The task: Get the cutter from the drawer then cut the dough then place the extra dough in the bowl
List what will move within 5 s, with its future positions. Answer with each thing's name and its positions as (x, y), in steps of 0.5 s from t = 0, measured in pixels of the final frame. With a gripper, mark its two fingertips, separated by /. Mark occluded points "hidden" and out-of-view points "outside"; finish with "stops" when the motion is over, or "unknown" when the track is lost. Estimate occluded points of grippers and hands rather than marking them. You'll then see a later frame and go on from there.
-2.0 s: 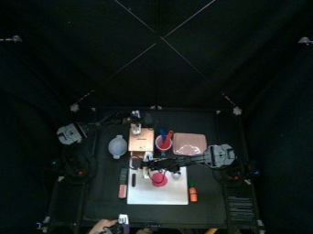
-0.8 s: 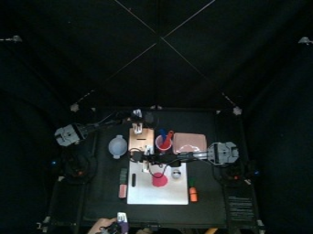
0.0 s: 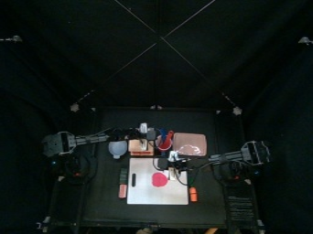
small metal cookie cutter: (176, 174) (176, 174) (176, 174) (176, 174) (174, 174) (166, 174) (159, 179) stops
left gripper: (153, 138)/(153, 141) (158, 152)/(158, 154) (154, 156)/(154, 158) (150, 157)/(150, 159) (148, 157)/(148, 159) (146, 158)/(146, 159) (141, 158)/(141, 159) (140, 158)/(140, 159) (143, 161)/(143, 162) (149, 170)/(149, 172) (154, 177)/(153, 181)
right gripper: (167, 164)/(167, 170) (177, 166)/(177, 175) (176, 168)/(176, 177) (176, 170)/(176, 178) (173, 170)/(173, 177) (165, 171)/(165, 178) (158, 175)/(158, 182) (158, 176)/(158, 183) (158, 175)/(158, 183) (161, 174)/(161, 182) (164, 173)/(165, 182)

